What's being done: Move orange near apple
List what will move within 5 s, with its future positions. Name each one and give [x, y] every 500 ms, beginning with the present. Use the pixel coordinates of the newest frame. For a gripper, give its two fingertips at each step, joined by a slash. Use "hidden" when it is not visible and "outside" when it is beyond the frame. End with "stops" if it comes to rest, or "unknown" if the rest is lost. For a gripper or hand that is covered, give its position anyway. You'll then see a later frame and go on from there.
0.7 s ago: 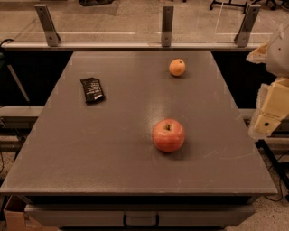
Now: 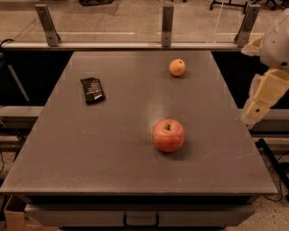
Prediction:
orange: [177, 67] [177, 67] [177, 67] [177, 67] [177, 67] [178, 66] [178, 62] [178, 60] [178, 60] [174, 71] [170, 90]
robot gripper: [246, 121]/[243, 51] [226, 103]/[229, 47] [206, 86]/[215, 42] [190, 85]/[205, 49] [178, 85]/[192, 55] [170, 81]/[182, 58] [172, 72]/[179, 56] [173, 66]/[176, 55] [173, 66]/[176, 55] [168, 78]/[172, 66] [165, 98]/[168, 84]

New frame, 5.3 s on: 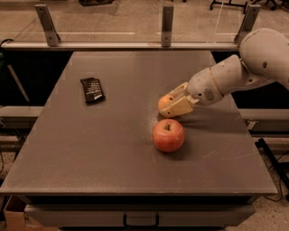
orange: [168, 105] [174, 104] [181, 102] [188, 108] [197, 114] [197, 123] [197, 132] [198, 136] [199, 134] [201, 137] [201, 137]
robot gripper: [163, 114]/[165, 98] [170, 113]/[171, 97] [176, 111]/[177, 95] [185, 118]/[185, 100] [195, 125]/[192, 106] [195, 135]/[190, 116] [198, 144]/[189, 123] [205, 151]/[189, 122] [219, 158]/[190, 109] [230, 139]/[208, 81] [248, 107]/[235, 36]

